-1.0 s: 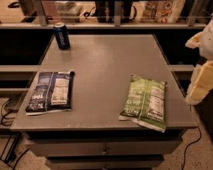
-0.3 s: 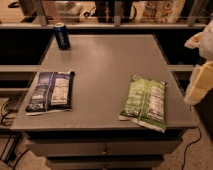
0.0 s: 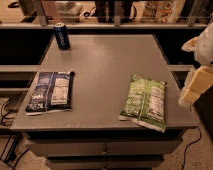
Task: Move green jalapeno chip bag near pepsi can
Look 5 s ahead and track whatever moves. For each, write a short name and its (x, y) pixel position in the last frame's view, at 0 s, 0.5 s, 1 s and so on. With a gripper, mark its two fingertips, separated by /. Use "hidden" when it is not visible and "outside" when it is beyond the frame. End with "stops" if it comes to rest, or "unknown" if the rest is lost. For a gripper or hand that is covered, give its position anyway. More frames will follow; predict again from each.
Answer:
green jalapeno chip bag: (145, 102) (145, 102) (145, 101) (144, 99) (143, 98) (139, 92) (136, 86) (130, 74) (125, 71) (119, 63) (112, 52)
robot gripper: (182, 104)/(182, 48) (169, 108)/(171, 59) (161, 110)/(163, 72) (156, 110)/(156, 85) (150, 110)/(150, 98) (148, 102)/(147, 93) (146, 93)/(145, 87) (143, 71)/(141, 65) (140, 65)/(138, 59) (134, 58)/(132, 53) (127, 49)/(125, 44)

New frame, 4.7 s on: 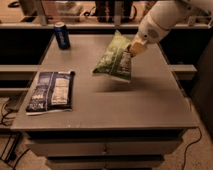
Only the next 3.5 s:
green jalapeno chip bag: (115, 58) (110, 50) (104, 47) (96, 46) (89, 46) (80, 47) (71, 49) (65, 50)
robot gripper: (130, 54)/(129, 49) (125, 46)/(124, 42) (118, 44)/(117, 40) (110, 45)/(109, 40) (103, 46)/(102, 41) (92, 47)/(91, 42) (82, 48)/(81, 43) (75, 48)/(75, 44)

